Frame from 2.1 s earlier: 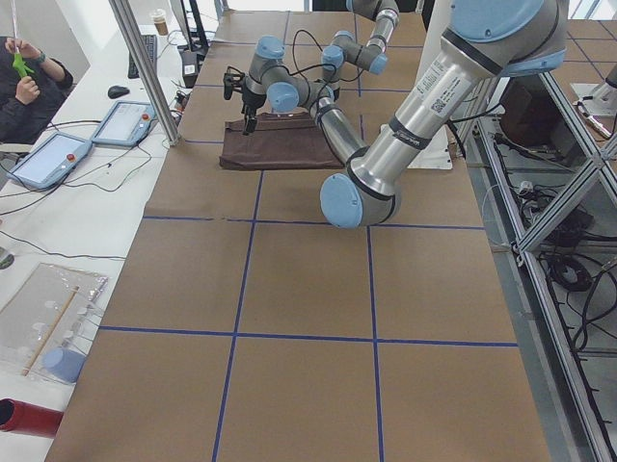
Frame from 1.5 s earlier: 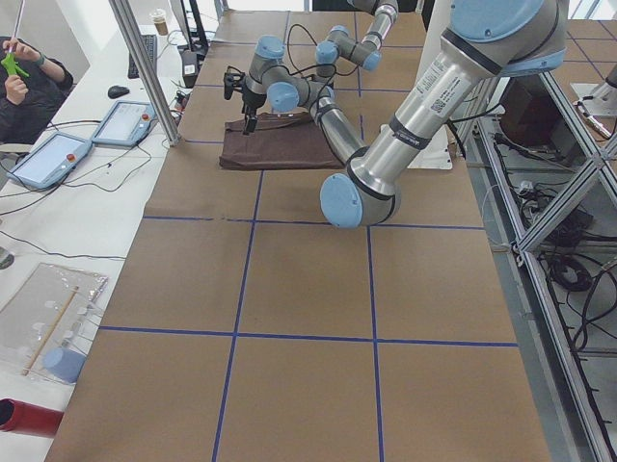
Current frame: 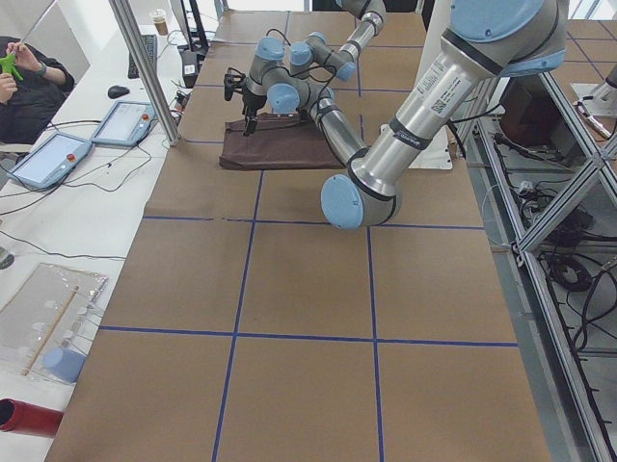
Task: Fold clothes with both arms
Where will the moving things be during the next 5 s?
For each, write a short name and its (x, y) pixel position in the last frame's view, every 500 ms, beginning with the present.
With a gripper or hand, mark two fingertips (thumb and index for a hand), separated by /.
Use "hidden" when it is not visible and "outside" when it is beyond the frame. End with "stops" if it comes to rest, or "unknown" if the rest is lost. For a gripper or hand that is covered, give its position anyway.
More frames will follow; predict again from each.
hand on the left: (8, 74)/(14, 80) (10, 75)/(16, 81) (12, 76)/(18, 81) (14, 77)/(21, 82) (17, 78)/(24, 83) (20, 78)/(27, 83) (22, 79)/(28, 84) (17, 78)/(24, 83) (19, 79)/(26, 84) stops
robot's left gripper: (245, 136)/(245, 116) (245, 136)/(245, 116) (246, 135)/(245, 116) (246, 134)/(245, 115) (247, 133)/(246, 113) (248, 127)/(248, 107) (249, 123)/(249, 103) (250, 122)/(250, 101) (256, 130)/(255, 110) stops
robot's right gripper: (303, 124)/(298, 111) (306, 123)/(302, 110) (302, 116)/(299, 103) (299, 103)/(295, 90) (283, 112)/(280, 99) (274, 119)/(272, 106) (269, 116)/(267, 103) (260, 106)/(259, 93) (255, 108)/(253, 95) (262, 120)/(260, 107) (257, 124)/(255, 110)

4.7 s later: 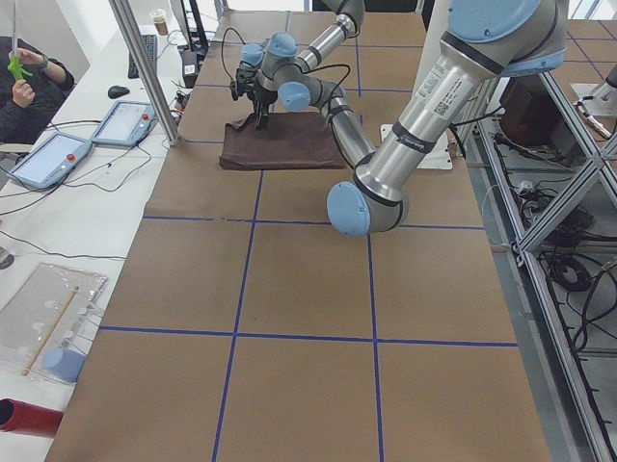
hand on the left: (21, 81)/(28, 86) (22, 81)/(29, 86) (23, 82)/(29, 86) (15, 79)/(21, 84) (8, 75)/(13, 81) (15, 76)/(21, 82) (22, 77)/(29, 82) (27, 78)/(34, 83) (28, 78)/(35, 83) (31, 79)/(38, 84) (34, 79)/(41, 85)
robot's left gripper: (257, 129)/(257, 109) (258, 126)/(258, 106) (259, 126)/(258, 105) (264, 129)/(262, 108) (300, 141)/(291, 121) (331, 154)/(319, 138) (343, 165)/(331, 151) (342, 168)/(331, 156) (342, 169)/(332, 158) (339, 167)/(334, 161) (338, 166)/(336, 164)
robot's right gripper: (260, 123)/(258, 109) (253, 122)/(252, 108) (241, 110)/(241, 96) (235, 104)/(235, 91) (254, 95)/(253, 83) (282, 88)/(283, 77) (292, 90)/(292, 80) stops

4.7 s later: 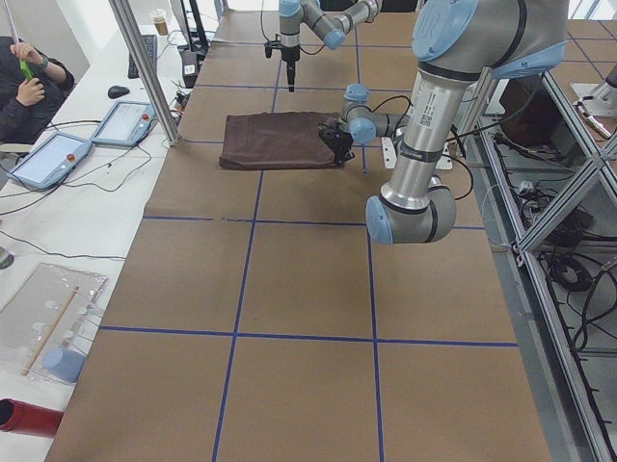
hand on the left: (34, 79)/(40, 85) (34, 79)/(41, 85) (35, 79)/(41, 85) (32, 78)/(38, 84) (29, 77)/(36, 82) (28, 75)/(35, 81) (27, 74)/(35, 80) (24, 73)/(31, 79) (13, 71)/(20, 78) (5, 70)/(12, 78) (4, 71)/(11, 78)
hand on the right: (16, 45)/(12, 50) (18, 44)/(12, 49) (19, 44)/(13, 48) (18, 42)/(12, 47) (17, 41)/(12, 42) (16, 39)/(14, 35) (16, 38)/(15, 27) (16, 36)/(17, 22) (19, 35)/(19, 20) (19, 35)/(19, 21) (16, 35)/(15, 25)
robot's right gripper: (292, 91)/(292, 82) (292, 91)/(292, 81) (292, 92)/(292, 82) (292, 91)/(292, 82) (292, 91)/(292, 81) (292, 91)/(292, 81) (292, 91)/(292, 81) (293, 92)/(295, 82) (312, 111)/(320, 102) (326, 124)/(337, 115) (330, 124)/(340, 115)

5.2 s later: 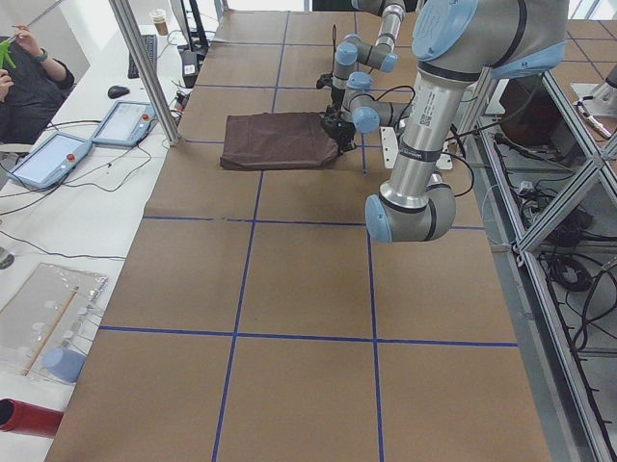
brown cloth: (282, 142) (283, 141) (283, 141) (285, 141) (292, 141) (299, 141) (304, 141) (297, 143) (289, 144) (282, 145) (276, 143)
green-handled reacher stick: (15, 37) (16, 37) (17, 37) (17, 37) (17, 37) (17, 38) (18, 37) (19, 26) (20, 15) (20, 8) (16, 8)
hand on the left: (4, 71)/(11, 78) (5, 72)/(12, 78) (7, 72)/(13, 79) (8, 72)/(15, 79) (8, 70)/(16, 79) (8, 69)/(18, 79) (9, 68)/(20, 79) (17, 74)/(26, 82) (25, 80)/(32, 85) stops
hand on the right: (14, 36)/(14, 26) (16, 36)/(15, 25) (17, 36)/(16, 25) (18, 37)/(17, 24) (18, 37)/(16, 26) (17, 37)/(15, 28) (17, 37)/(15, 28) (19, 32)/(16, 24) (22, 28)/(18, 20) stops
robot's left gripper: (339, 155)/(339, 155) (340, 155)/(339, 155) (339, 156)/(339, 155) (340, 156)/(339, 155) (340, 155)/(339, 155) (346, 146)/(345, 145) (365, 135)/(365, 135) (350, 132)/(350, 132) (305, 138)/(305, 138) (242, 164)/(240, 160) (222, 183)/(217, 165)
robot's right gripper: (331, 124)/(341, 115) (331, 125)/(341, 116) (333, 125)/(340, 117) (334, 124)/(337, 121) (334, 123)/(334, 122) (338, 119)/(339, 118) (355, 111)/(356, 110) (332, 109)/(333, 109) (292, 113)/(293, 113) (259, 120)/(263, 118) (241, 106)/(253, 98)

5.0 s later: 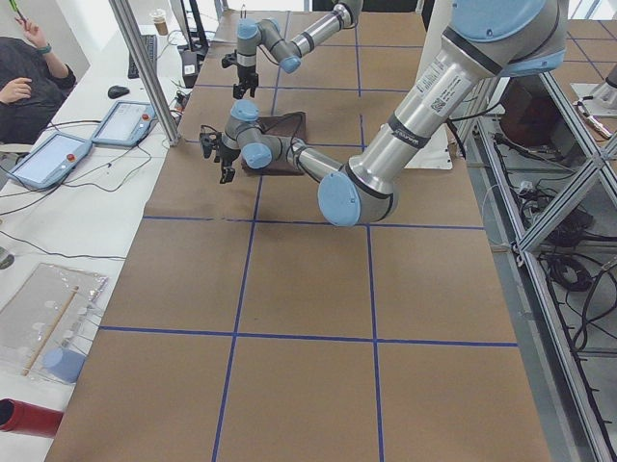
green-handled reacher stick: (15, 8) (17, 5) (16, 5) (16, 11) (18, 34) (19, 45) stops
hand on the left: (26, 80)/(32, 82) (27, 80)/(33, 82) (28, 81)/(34, 83) (28, 81)/(34, 83) (22, 76)/(30, 81) (21, 73)/(29, 78) (24, 70)/(32, 75) (23, 69)/(32, 73) (23, 68)/(31, 73) (24, 69)/(32, 74) (28, 73)/(36, 79)
hand on the right: (20, 27)/(16, 19) (22, 26)/(19, 18) (22, 26)/(20, 17) (21, 28)/(19, 20) (17, 36)/(14, 32) (15, 44)/(10, 42) (15, 51)/(7, 51) (15, 49)/(11, 44) (15, 46)/(16, 36) (15, 44)/(18, 29) (13, 41)/(13, 28)
robot's left gripper: (222, 183)/(217, 164) (226, 193)/(227, 171) (209, 248)/(224, 225) (226, 309)/(248, 282) (242, 341)/(260, 311) (258, 338)/(272, 305) (261, 337)/(275, 305) (262, 339)/(276, 307) stops
robot's right gripper: (241, 105)/(252, 97) (241, 67)/(246, 57) (268, 24)/(268, 14) (296, 7)/outside (304, 8)/(303, 1) (308, 9)/(308, 2) (312, 4)/outside stops

